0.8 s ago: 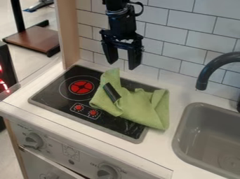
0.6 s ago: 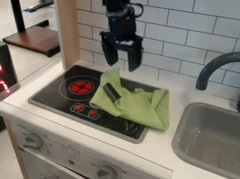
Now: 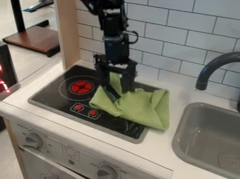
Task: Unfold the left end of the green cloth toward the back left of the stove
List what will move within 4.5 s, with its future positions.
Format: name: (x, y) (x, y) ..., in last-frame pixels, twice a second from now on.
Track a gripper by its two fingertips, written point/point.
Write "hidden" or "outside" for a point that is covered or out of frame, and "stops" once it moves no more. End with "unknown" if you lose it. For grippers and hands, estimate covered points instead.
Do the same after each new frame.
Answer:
green cloth: (133, 103) (131, 103) (130, 104) (130, 104) (127, 102) (123, 100) (119, 98) (116, 99) stops
black cylinder: (111, 93) (104, 93) (101, 95) (99, 94) (89, 90) (77, 84) (64, 78) (61, 83) (55, 92) (52, 98)
black robot gripper: (104, 87)/(126, 93) (93, 89)/(116, 96) (92, 95)/(105, 99) (95, 98)/(101, 100) (86, 94)/(91, 95) (74, 87)/(79, 89) (62, 81)/(66, 82) (59, 85)/(64, 86) (52, 85)/(66, 88) (46, 78)/(68, 79)

